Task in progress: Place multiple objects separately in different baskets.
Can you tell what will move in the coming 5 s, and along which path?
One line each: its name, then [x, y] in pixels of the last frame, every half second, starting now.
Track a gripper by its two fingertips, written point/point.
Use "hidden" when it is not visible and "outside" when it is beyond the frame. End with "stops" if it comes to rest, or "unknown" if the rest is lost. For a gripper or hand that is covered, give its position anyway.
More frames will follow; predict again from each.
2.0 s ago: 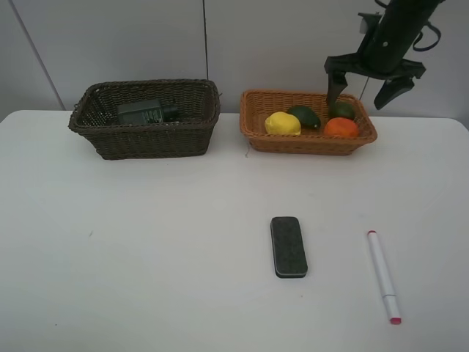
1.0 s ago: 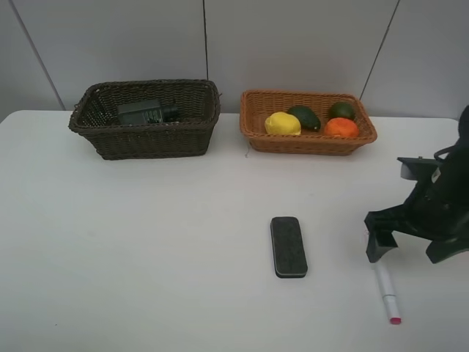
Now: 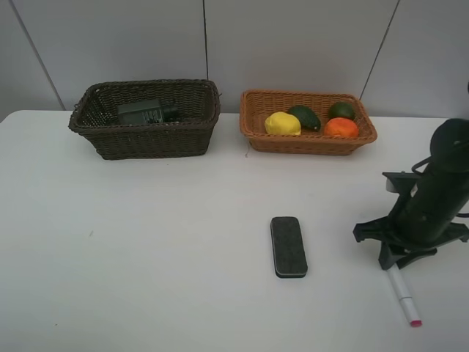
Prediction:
white marker with red ends: [397, 282] [369, 167] [234, 48] [208, 84] [193, 103] stops
black rectangular board eraser: [289, 246] [289, 246] [289, 246] [289, 246] [289, 246] [289, 246] [289, 246] [289, 246] [289, 246] [279, 215] [252, 126]
black two-finger gripper: [385, 269]/[399, 268] [359, 157]/[373, 157] [228, 33]/[242, 33] [201, 56]/[223, 58] [193, 74]/[232, 74] [216, 124]/[268, 122] [249, 211]/[306, 206] [258, 237]/[312, 231] [265, 241]/[314, 234] [261, 210]/[303, 204] [239, 119]/[274, 118]

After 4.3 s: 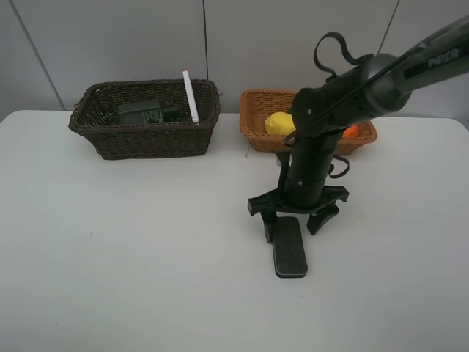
black rectangular board eraser: [289, 246] [262, 158] [234, 69] [206, 45] [177, 104] [170, 114] stops
black two-finger gripper: [269, 243]/[313, 235] [247, 152]/[284, 149] [225, 61]/[255, 63] [208, 24]/[241, 29] [198, 55]/[245, 61] [266, 27]/[306, 32] [383, 63]/[423, 66] outside outside outside outside

